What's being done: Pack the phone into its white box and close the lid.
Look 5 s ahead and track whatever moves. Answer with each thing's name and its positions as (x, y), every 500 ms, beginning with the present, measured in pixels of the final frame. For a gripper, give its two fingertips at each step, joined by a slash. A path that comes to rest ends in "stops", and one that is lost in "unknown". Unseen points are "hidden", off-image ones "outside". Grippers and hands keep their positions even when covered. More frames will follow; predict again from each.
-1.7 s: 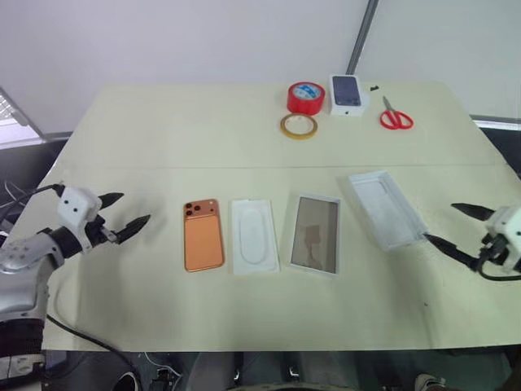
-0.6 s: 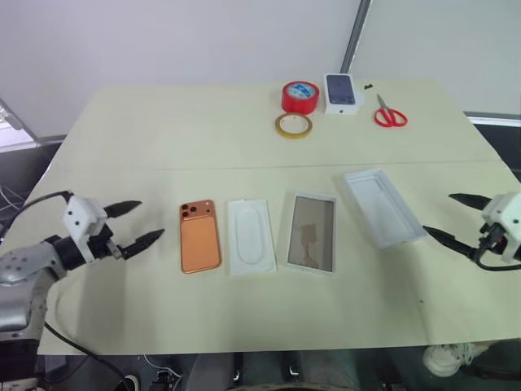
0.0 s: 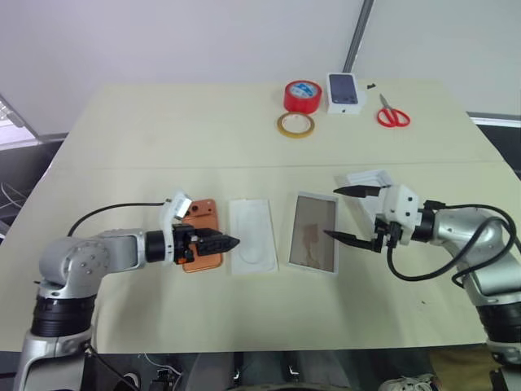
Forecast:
white insert tray: (252, 236) (256, 237) (260, 238) (254, 219) (255, 195) (266, 195) (275, 205) (278, 213) (278, 218) (279, 223) (279, 226)
white box base with brown interior: (313, 234) (313, 234) (313, 234) (313, 234) (302, 226) (286, 220) (279, 218) (279, 218) (280, 221) (280, 225) (280, 228)
left gripper: (224, 236)/(240, 241) (234, 241)/(244, 243) (243, 246)/(247, 245) (238, 229)/(242, 227) (238, 206)/(242, 205) (249, 207)/(253, 205) (259, 214)/(264, 212) (248, 204)/(258, 201) (210, 188)/(228, 197) (179, 183)/(203, 203) (176, 203)/(194, 212)
right gripper: (332, 191)/(322, 231) (333, 190)/(321, 229) (334, 190)/(320, 227) (309, 236)/(307, 279) (298, 255)/(297, 269) (288, 248)/(287, 268) (300, 230)/(297, 256) (302, 202)/(298, 218) (287, 216)/(284, 222) (273, 233)/(273, 236) (249, 211)/(249, 214)

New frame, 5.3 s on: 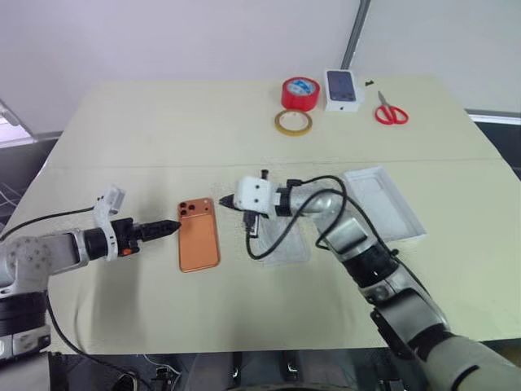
orange phone: (200, 235) (201, 235) (206, 233) (204, 235) (206, 231) (199, 227) (212, 220) (216, 212) (222, 189) (243, 202) (255, 213)
white insert tray: (279, 226) (280, 226) (283, 228) (280, 227) (280, 227) (282, 230) (279, 225) (275, 222) (266, 215) stops
white box base with brown interior: (280, 228) (281, 229) (284, 230) (281, 230) (281, 230) (282, 231) (280, 227) (276, 224) (266, 217) stops
left gripper: (174, 227)/(182, 223) (188, 232)/(198, 227) (205, 231)/(214, 227) (206, 240)/(212, 238) (208, 239)/(214, 237) (204, 235)/(208, 232) (216, 229)/(221, 226) (220, 221)/(226, 218) (226, 199)/(232, 195) (247, 211)/(252, 208) (256, 216)/(263, 213)
right gripper: (219, 200)/(219, 203) (224, 219)/(224, 222) (223, 220)/(223, 223) (221, 220)/(221, 223) (222, 219)/(222, 222) (247, 208)/(246, 247) (280, 246)/(285, 279) (278, 248)/(279, 266) (265, 246)/(265, 250) (265, 238)/(265, 269) (308, 212)/(303, 237)

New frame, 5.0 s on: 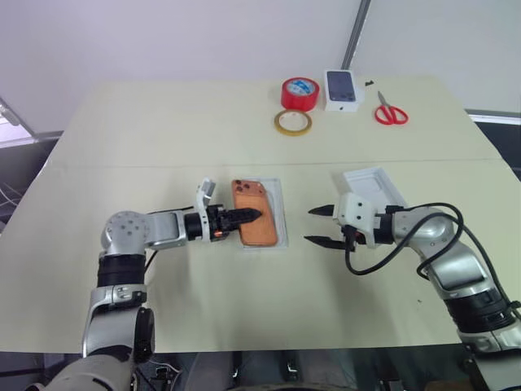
orange phone: (255, 213) (262, 211) (263, 212) (269, 215) (324, 231) (330, 232) (328, 231) (327, 231) (325, 230) stops
white insert tray: (263, 213) (264, 213) (264, 213) (270, 216) (325, 231) (331, 233) (329, 232) (328, 231) (326, 231) stops
white box base with brown interior: (264, 215) (264, 215) (264, 215) (270, 218) (325, 233) (331, 235) (329, 233) (328, 233) (326, 233) stops
white box lid with orange phone picture: (385, 206) (385, 206) (385, 206) (385, 206) (395, 211) (393, 210) (394, 209) stops
left gripper: (256, 216)/(263, 213) (239, 211)/(249, 205) (222, 206)/(225, 204) (246, 220)/(248, 218) (300, 238)/(302, 236) (304, 237)/(307, 235) (287, 219)/(290, 217) (271, 201)/(274, 200) (253, 197)/(260, 217) (239, 198)/(248, 235) (243, 203)/(252, 241)
right gripper: (308, 212)/(303, 237) (303, 207)/(300, 224) (299, 203)/(298, 208) (292, 210)/(291, 213) (346, 224)/(345, 227) (353, 227)/(352, 230) (354, 209)/(353, 212) (358, 191)/(357, 194) (368, 207)/(359, 212) (377, 220)/(361, 228) (375, 214)/(363, 220)

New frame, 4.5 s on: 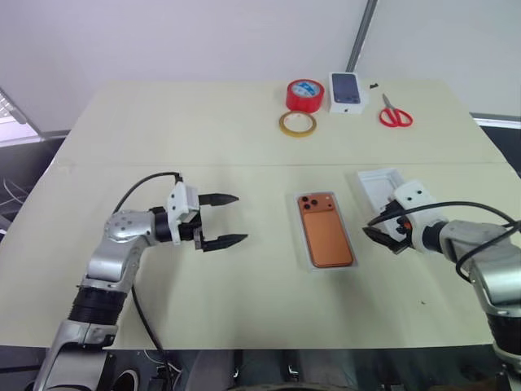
white box lid with orange phone picture: (394, 207) (394, 205) (395, 204) (394, 201) (377, 194) (334, 168) (305, 201) (291, 224) (287, 221) (306, 228) (323, 236)
left gripper: (239, 198)/(248, 235) (243, 203)/(252, 241) (246, 208)/(255, 247) (249, 210)/(259, 249) (250, 206)/(261, 243) (251, 201)/(263, 237) (252, 189)/(265, 225) (254, 201)/(264, 223) (269, 226)/(273, 225) (294, 223)/(298, 221) (303, 225)/(307, 223)
right gripper: (377, 220)/(361, 228) (375, 214)/(363, 220) (373, 207)/(365, 211) (368, 203)/(363, 206) (355, 195)/(354, 199) (324, 175)/(321, 171) (302, 208)/(297, 204) (287, 226)/(283, 223) (284, 220)/(279, 216) (322, 215)/(316, 210) (359, 212)/(354, 209)

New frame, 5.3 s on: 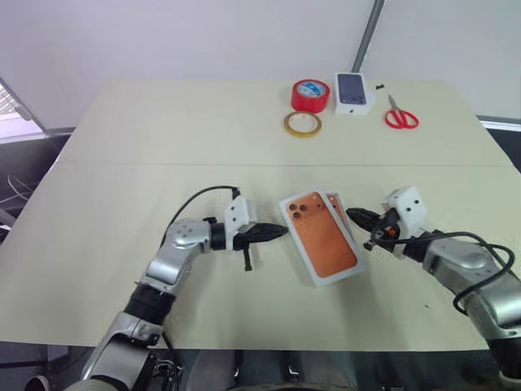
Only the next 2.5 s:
white box lid with orange phone picture: (322, 236) (322, 236) (335, 226) (333, 226) (334, 228) (328, 230)
left gripper: (286, 231)/(289, 229) (290, 239)/(293, 238) (304, 219)/(306, 218) (301, 220)/(304, 218) (288, 198)/(291, 196) (319, 205)/(322, 204)
right gripper: (348, 214)/(345, 211) (342, 219)/(339, 217) (357, 215)/(355, 212) (353, 211)/(350, 209) (367, 191)/(365, 188) (332, 242)/(330, 244)

